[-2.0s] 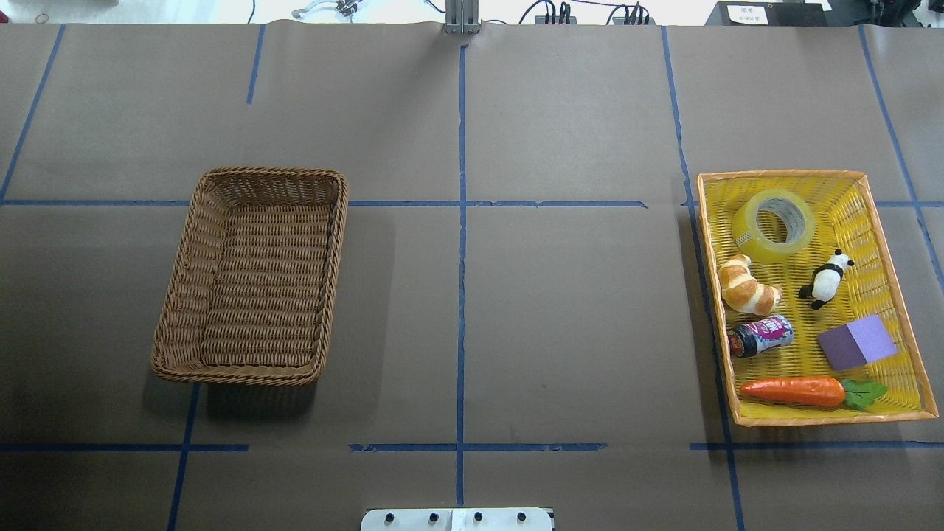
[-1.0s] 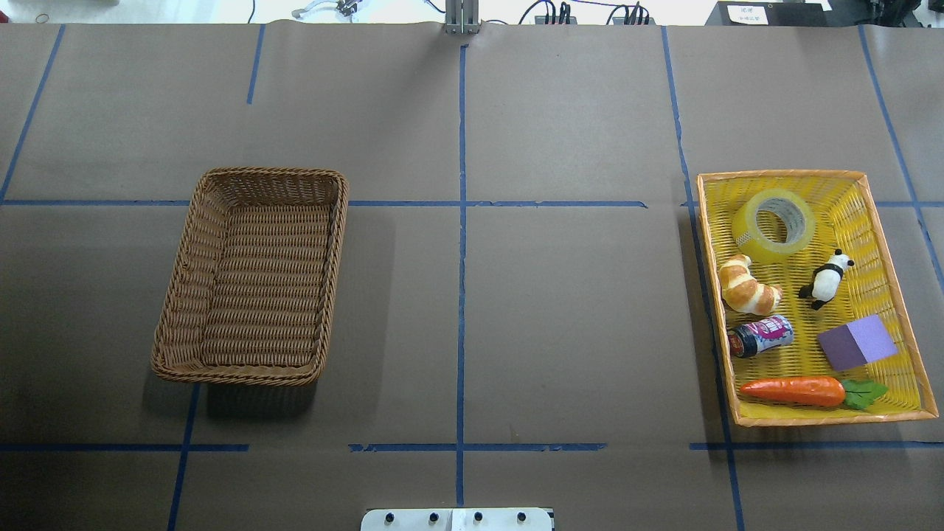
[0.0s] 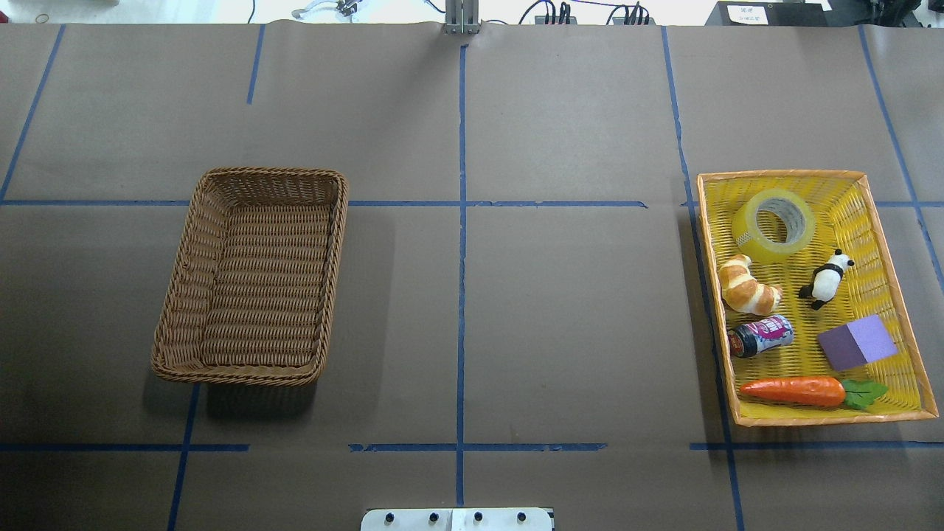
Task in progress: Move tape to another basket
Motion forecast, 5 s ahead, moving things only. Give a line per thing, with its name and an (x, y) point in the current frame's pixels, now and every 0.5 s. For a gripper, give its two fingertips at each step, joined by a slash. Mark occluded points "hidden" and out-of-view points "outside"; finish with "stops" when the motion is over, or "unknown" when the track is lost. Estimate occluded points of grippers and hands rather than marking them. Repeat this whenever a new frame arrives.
yellow tape roll: (773, 226) (773, 226) (773, 226) (773, 226) (773, 226) (774, 218) (778, 200) (775, 180) (704, 150) (635, 123) (586, 133)
robot's left gripper: outside outside outside outside outside outside outside outside outside outside (17, 139)/(58, 124)
robot's right gripper: outside outside (828, 169)/(883, 172) (773, 198)/(825, 198) (762, 212)/(814, 211) (766, 220)/(814, 219) (785, 217)/(797, 217) (802, 177)/(814, 178) (760, 138)/(772, 140) (650, 137)/(660, 143) (584, 147)/(591, 157)

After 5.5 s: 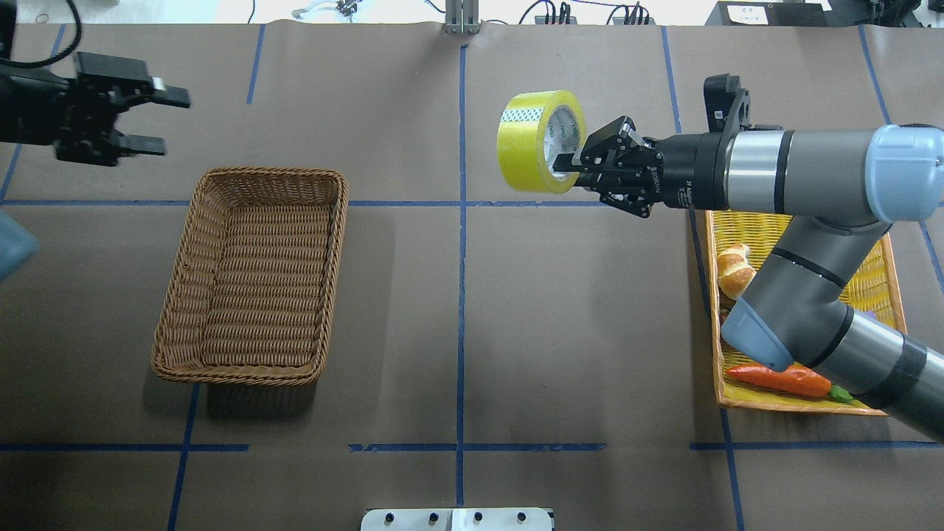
yellow tape roll: (541, 142) (494, 192) (448, 237) (433, 264) (427, 275) (428, 273) (427, 274) (419, 287) (419, 285) (431, 271) (427, 260)
robot's left gripper: (166, 144)/(189, 101) (293, 175)/(301, 107) (365, 213)/(370, 136) (378, 201)/(375, 112) (386, 212)/(382, 122) (394, 233)/(391, 141) (405, 250)/(403, 157) (411, 255)/(411, 161) (416, 254)/(416, 168) (431, 227)/(431, 205) (426, 222)/(426, 201)
robot's right gripper: (554, 165)/(559, 177) (511, 214)/(516, 226) (467, 259)/(473, 271) (451, 291)/(457, 303) (447, 300)/(454, 311) (450, 294)/(457, 306) (448, 296)/(454, 308) (439, 309)/(446, 321) (438, 315)/(444, 327) (448, 297)/(469, 343) (452, 293)/(475, 343)

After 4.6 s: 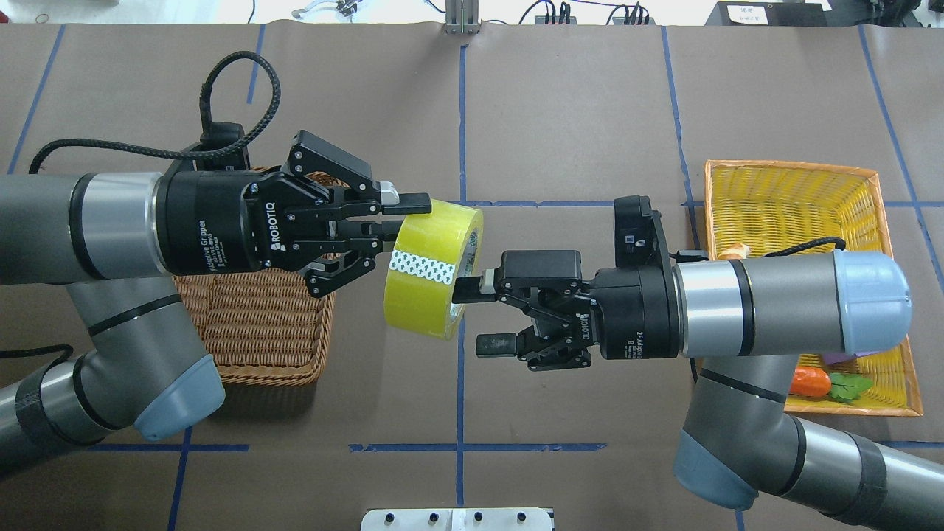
yellow tape roll: (434, 268) (420, 255) (377, 221) (341, 202) (305, 192) (278, 194) (264, 213) (252, 235) (261, 246) (271, 258) (276, 264)
robot's left gripper: (431, 227)/(431, 206) (420, 215)/(420, 193) (370, 168)/(369, 147) (343, 169)/(347, 152) (315, 166)/(322, 155) (292, 176)/(302, 171) (288, 206)/(299, 205) (256, 229)/(268, 230) (252, 240)/(267, 241) (222, 249)/(262, 252) (123, 221)/(183, 233)
robot's right gripper: (450, 294)/(473, 344) (452, 291)/(475, 341) (472, 249)/(492, 302) (519, 180)/(551, 223) (593, 130)/(638, 154) (677, 134)/(735, 134) (819, 128)/(883, 105) (915, 116)/outside (942, 110)/outside outside outside

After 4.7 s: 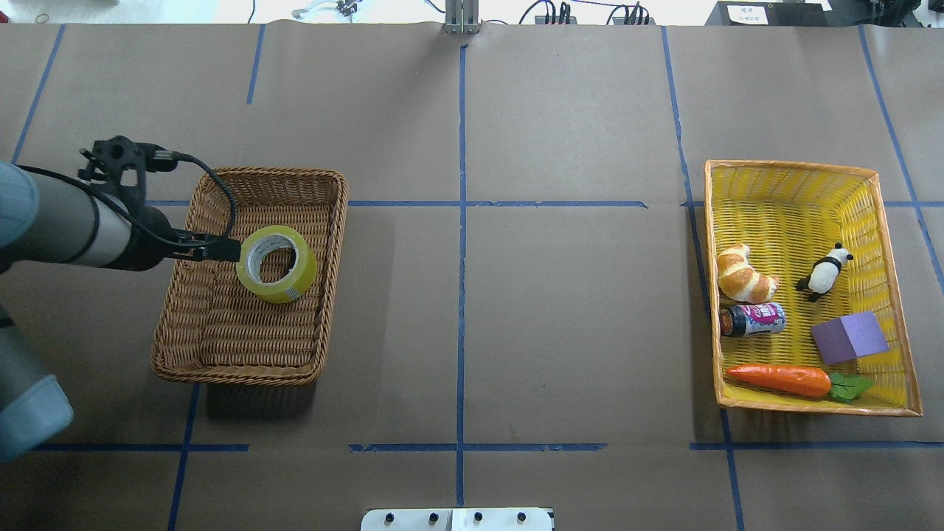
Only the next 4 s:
robot's left gripper: (180, 246)/(237, 252) (49, 198)/(114, 217) outside outside outside outside outside outside outside

